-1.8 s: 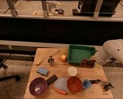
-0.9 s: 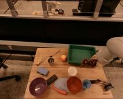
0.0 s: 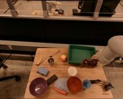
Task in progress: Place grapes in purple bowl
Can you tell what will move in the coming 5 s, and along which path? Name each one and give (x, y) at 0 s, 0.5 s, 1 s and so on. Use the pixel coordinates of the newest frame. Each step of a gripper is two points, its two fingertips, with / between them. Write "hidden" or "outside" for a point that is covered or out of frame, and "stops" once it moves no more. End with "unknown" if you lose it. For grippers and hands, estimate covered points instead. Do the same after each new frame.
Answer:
bunch of dark red grapes: (90, 63) (89, 64) (88, 65) (85, 68) (81, 70) (76, 73) (73, 76) (70, 78) (66, 80) (64, 81) (62, 82)
robot's right gripper: (94, 63)/(94, 62) (94, 64)/(93, 63) (92, 65)/(92, 65) (90, 67)/(89, 67) (85, 70)/(85, 69) (80, 73)/(80, 72) (78, 75)/(77, 74) (75, 77)/(74, 76) (71, 79)/(71, 78) (70, 80)/(69, 79) (67, 81)/(66, 80)

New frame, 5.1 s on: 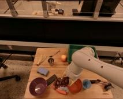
bunch of dark red grapes: (61, 82) (59, 83) (57, 83) (55, 83) (53, 83) (49, 83) (48, 83) (46, 84) (44, 84) (43, 84) (41, 85)
robot's right gripper: (67, 81)/(66, 80) (65, 82)/(64, 81) (62, 82)/(62, 81) (61, 82)/(60, 81) (58, 82)/(57, 81) (54, 82)/(54, 81) (53, 83)/(52, 82) (51, 83)/(50, 82) (49, 83)/(49, 83) (48, 83)/(47, 83) (46, 84)/(45, 83)

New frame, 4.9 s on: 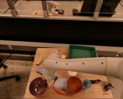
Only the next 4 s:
bunch of dark red grapes: (41, 85) (40, 85) (39, 86) (38, 86) (39, 87) (41, 88) (41, 88) (41, 88) (42, 88)
robot's right gripper: (46, 84)/(45, 83) (44, 84)/(43, 84) (44, 86)/(41, 83) (47, 89)/(38, 80) (48, 90)/(37, 79) (48, 90)/(37, 79) (48, 90)/(37, 79) (48, 90)/(37, 78) (49, 87)/(38, 76)

